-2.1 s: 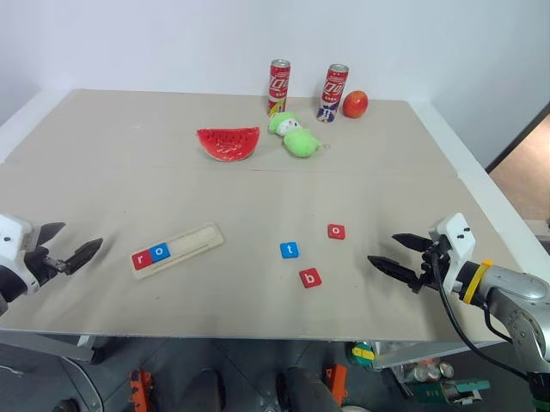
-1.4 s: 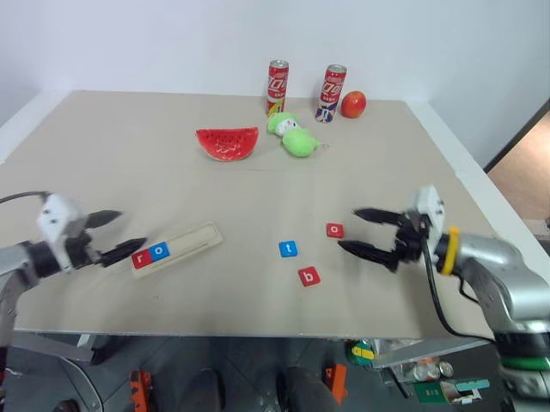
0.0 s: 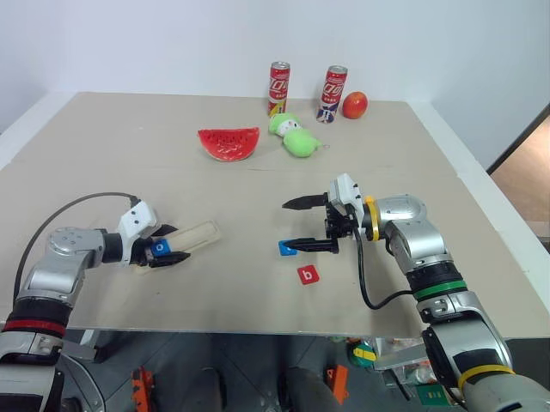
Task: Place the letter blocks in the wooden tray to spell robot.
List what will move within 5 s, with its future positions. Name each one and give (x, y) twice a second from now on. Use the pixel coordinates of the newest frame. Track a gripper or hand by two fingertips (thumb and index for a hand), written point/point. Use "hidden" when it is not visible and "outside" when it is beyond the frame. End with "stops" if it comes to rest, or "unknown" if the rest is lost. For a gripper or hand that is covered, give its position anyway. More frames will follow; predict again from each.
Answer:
wooden tray: (176, 246) (228, 254) (251, 253) stops
red letter r block: (143, 255) (195, 253) (219, 247) stops
blue letter o block: (160, 248) (211, 251) (235, 248) stops
red letter b block: (308, 275) (311, 276) (309, 276) (308, 275) (308, 275) (306, 280) (304, 271) (286, 245) (259, 245) (252, 247) (251, 247)
blue letter t block: (288, 247) (296, 248) (302, 247) (303, 247) (303, 247) (303, 247) (302, 247) (301, 246) (303, 247) (302, 247) hidden
left gripper: (178, 229)/(191, 255) (235, 238)/(236, 269) (255, 235)/(253, 267) (245, 237)/(247, 275) (239, 250)/(249, 294) (241, 263)/(257, 306) (237, 263)/(255, 304) (219, 247)/(242, 279) (209, 238)/(236, 265) stops
right gripper: (282, 206)/(283, 244) (290, 205)/(289, 243) (300, 209)/(299, 247) (304, 227)/(305, 266) (303, 254)/(308, 294) (302, 270)/(306, 300) (303, 261)/(301, 281) (285, 236)/(284, 254) (258, 236)/(257, 253) (250, 237)/(249, 258) (250, 235)/(249, 254)

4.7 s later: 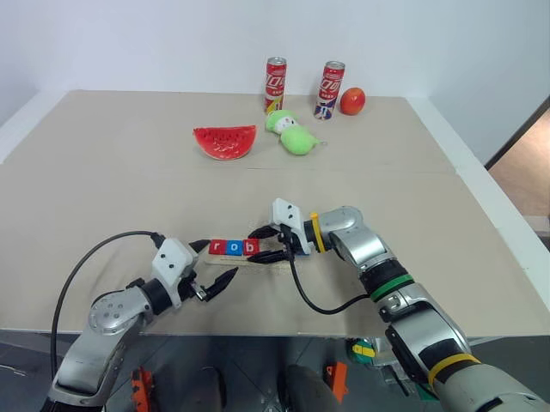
red letter o block: hidden hidden hidden (333, 228) (333, 228) hidden (335, 229) (338, 231) (317, 238) (295, 245) (277, 251)
left gripper: (211, 240)/(238, 267) (213, 238)/(240, 265) (215, 236)/(242, 263) (217, 234)/(243, 261) (220, 236)/(246, 263) (233, 243)/(255, 275) (247, 250)/(265, 288) (242, 251)/(263, 289) (237, 247)/(260, 280) (232, 243)/(257, 270) (227, 240)/(256, 264)
right gripper: (247, 237)/(247, 259) (251, 234)/(251, 250) (254, 232)/(255, 240) (256, 232)/(257, 234) (266, 223)/(264, 228) (302, 208)/(294, 224) (325, 217)/(317, 245) (327, 221)/(319, 248) (308, 228)/(302, 252) (289, 236)/(284, 256) (272, 243)/(269, 260)
human hand: outside outside outside outside outside outside (12, 288)/(24, 262) (9, 336)/(22, 311) outside outside outside

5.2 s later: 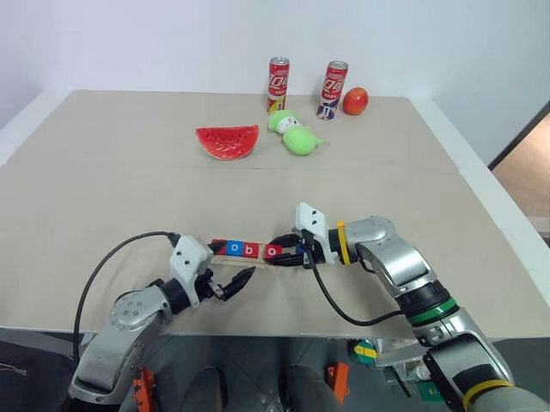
red letter r block: (218, 247) (218, 246) (222, 260) (223, 260) (222, 260) (223, 265) stops
red letter o block: (273, 251) (268, 251) (270, 245) (272, 245) (270, 245) (262, 236) (260, 234) (257, 233) stops
left gripper: (227, 242)/(256, 266) (227, 243)/(256, 267) (227, 242)/(254, 269) (217, 251)/(242, 282) (221, 255)/(244, 285) (221, 255)/(246, 284) (221, 256)/(246, 285) stops
right gripper: (268, 244)/(265, 261) (263, 244)/(260, 261) (261, 235)/(257, 269) (275, 223)/(270, 243) (275, 252)/(274, 257) (269, 246)/(268, 249) (266, 240)/(266, 243) (262, 237)/(262, 240) (260, 236)/(260, 239) (260, 237)/(260, 239) (264, 245)/(264, 248)

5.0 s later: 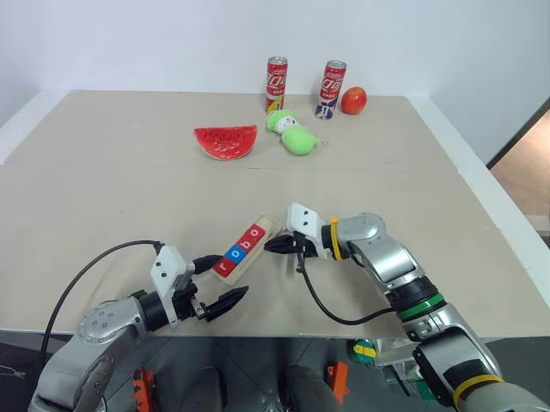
wooden tray: (247, 250) (247, 249) (247, 249) (246, 245) (245, 240) (245, 236) stops
red letter r block: (224, 267) (224, 267) (224, 266) (219, 254) (218, 240) (216, 226) stops
blue letter o block: (235, 255) (236, 255) (236, 255) (232, 247) (231, 238) (231, 228) stops
red letter b block: (246, 243) (247, 243) (246, 243) (245, 240) (245, 236) (245, 232) stops
blue letter t block: hidden (307, 245) (306, 245) (306, 245) (307, 245) (308, 245) (306, 246) (306, 246) (303, 248) (297, 248) (286, 242)
left gripper: (224, 256)/(249, 287) (228, 242)/(253, 269) (227, 241)/(253, 266) (228, 242)/(255, 268) (231, 244)/(257, 271) (235, 245)/(260, 274) (239, 245)/(261, 279) (239, 239)/(262, 271) (237, 236)/(263, 267) (234, 237)/(261, 265) (229, 236)/(257, 261)
right gripper: (264, 245)/(264, 248) (260, 216)/(260, 219) (263, 218)/(263, 222) (267, 218)/(267, 225) (273, 213)/(271, 227) (280, 209)/(276, 230) (304, 219)/(299, 252) (305, 232)/(299, 260) (305, 240)/(297, 259) (300, 241)/(293, 255) (290, 235)/(284, 250)

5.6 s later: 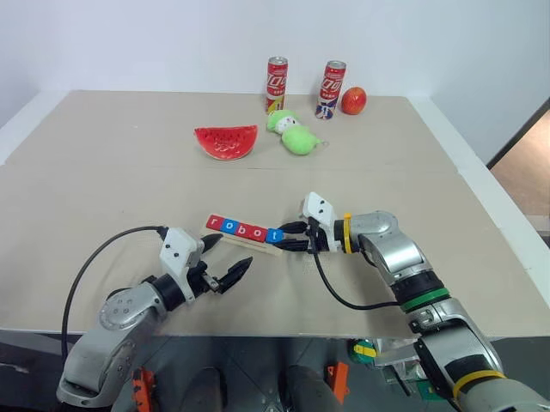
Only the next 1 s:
right gripper: (278, 228)/(272, 244) (282, 219)/(277, 232) (289, 209)/(284, 213)

